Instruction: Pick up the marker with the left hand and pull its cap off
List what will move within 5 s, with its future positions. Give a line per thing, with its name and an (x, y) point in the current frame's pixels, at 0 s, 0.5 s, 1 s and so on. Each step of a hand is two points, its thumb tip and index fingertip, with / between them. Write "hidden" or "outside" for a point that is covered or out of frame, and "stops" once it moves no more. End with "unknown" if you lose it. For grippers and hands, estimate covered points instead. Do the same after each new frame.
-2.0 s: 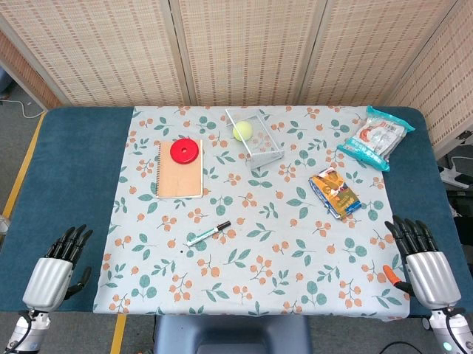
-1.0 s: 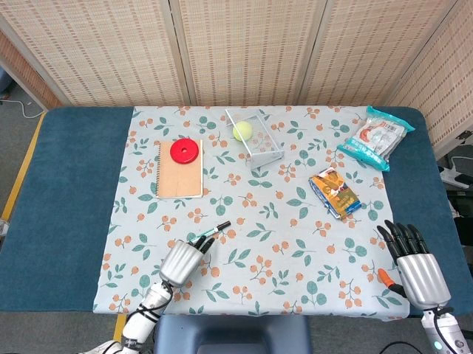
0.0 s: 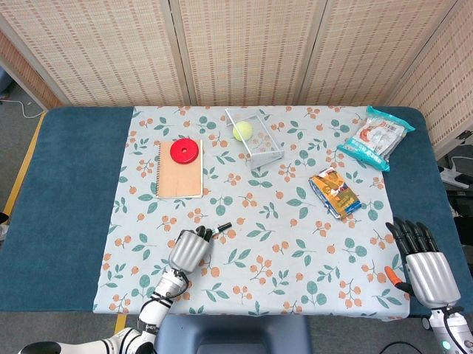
white and green marker: (208, 235) (205, 234) (206, 237) (206, 237) (206, 237) (207, 240) (210, 239) (217, 240) (220, 243) (224, 248) (227, 251)
black marker cap: (225, 227) (223, 226) (225, 232) (225, 232) (225, 233) (226, 238) (230, 238) (238, 239) (240, 243) (245, 248) (248, 251)
left robot hand: (207, 240)/(211, 232) (203, 241)/(203, 232) (203, 243)/(205, 235) (207, 241)/(209, 233) (206, 242)/(208, 233) (207, 244)/(208, 235) (209, 244)/(211, 235) (215, 245)/(217, 236) (217, 247)/(219, 238) (222, 252)/(224, 243) (225, 256)/(227, 247)
right robot hand: (386, 267)/(387, 223) (385, 268)/(386, 223) (385, 268)/(386, 224) (386, 268)/(386, 224) (385, 269)/(386, 224) (384, 269)/(385, 225) (358, 267)/(354, 227) (291, 261)/(286, 242) (262, 254)/(256, 240) (253, 254)/(249, 243) (250, 255)/(246, 247)

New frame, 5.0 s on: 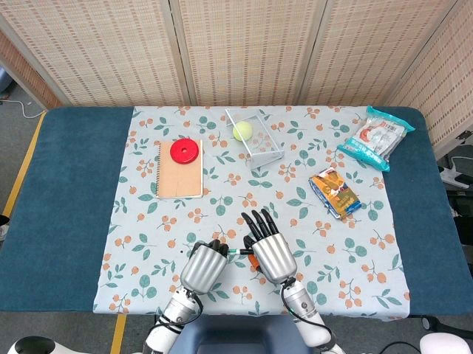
right robot hand: (250, 255)/(246, 247) (248, 257)/(246, 250) (246, 257)/(245, 250) (247, 259)/(246, 253) (248, 258)/(248, 252) (250, 258)/(250, 251) (250, 259)/(251, 252) (251, 258)/(252, 251) (254, 260)/(254, 253) (259, 255)/(260, 252) (258, 256)/(260, 254)

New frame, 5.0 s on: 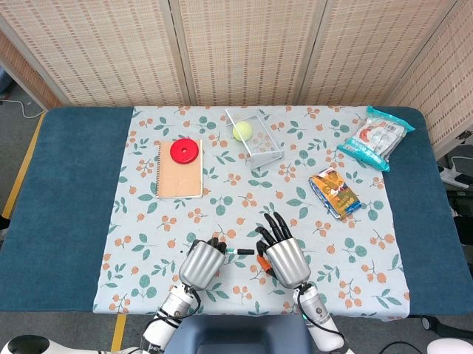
white and green marker: (225, 251) (226, 251) (230, 256) (230, 257) (230, 258) (230, 258) (230, 257) (230, 256) (221, 250) (210, 242) (207, 240)
black marker cap: (246, 252) (248, 252) (251, 257) (251, 258) (252, 259) (251, 259) (252, 258) (254, 257) (260, 256) (268, 253) (268, 254)
left robot hand: (222, 254)/(225, 245) (224, 255)/(226, 246) (228, 260)/(231, 250) (228, 260)/(230, 250) (228, 261)/(231, 251) (228, 261)/(230, 251) (228, 260)/(230, 251) (227, 259)/(230, 250) (219, 253)/(221, 244) (208, 245)/(210, 236) (206, 243)/(207, 233)
right robot hand: (258, 256)/(260, 254) (256, 263)/(245, 228) (250, 261)/(248, 252) (249, 262)/(247, 254) (248, 263)/(248, 255) (247, 263)/(247, 255) (249, 262)/(248, 254) (252, 261)/(251, 253) (258, 259)/(258, 251) (266, 256)/(266, 249) (268, 256)/(266, 249)

